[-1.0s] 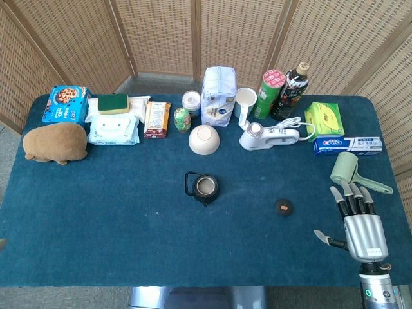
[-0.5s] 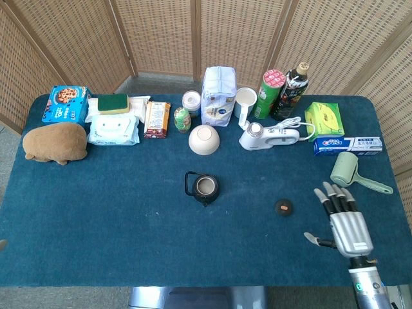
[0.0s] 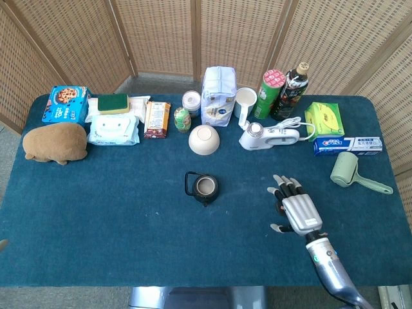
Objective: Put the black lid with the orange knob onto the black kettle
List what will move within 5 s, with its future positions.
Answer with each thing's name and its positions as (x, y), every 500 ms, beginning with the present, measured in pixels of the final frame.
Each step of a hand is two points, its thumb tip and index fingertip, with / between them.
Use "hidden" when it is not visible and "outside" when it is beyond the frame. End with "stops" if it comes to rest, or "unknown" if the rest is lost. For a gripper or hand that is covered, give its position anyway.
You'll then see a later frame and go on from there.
black lid with orange knob: (284, 207) (284, 207) (284, 207) (284, 207) (284, 207) (284, 207) (283, 207) (274, 206) (254, 200) (232, 193) (215, 188)
right robot hand: (272, 225)/(268, 189) (272, 219)/(269, 187) (279, 219)/(276, 190) (280, 219)/(277, 192) (283, 218)/(281, 193) (285, 217)/(282, 196) (284, 216)/(281, 196) (276, 215)/(272, 195) (256, 210)/(252, 189) (234, 203)/(229, 182) (219, 198)/(213, 178)

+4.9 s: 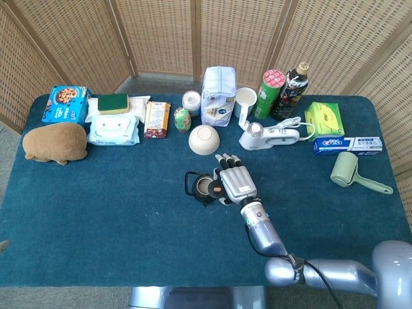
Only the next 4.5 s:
black lid with orange knob: (217, 189) (209, 185) stops
right robot hand: (220, 199)/(215, 178) (212, 195)/(207, 175) (211, 194)/(207, 174) (209, 193)/(206, 174) (210, 194)/(202, 156) (210, 189)/(204, 149) (213, 189)/(206, 151) (217, 190)/(211, 151) (241, 192)/(239, 146) (288, 197)/(290, 151)

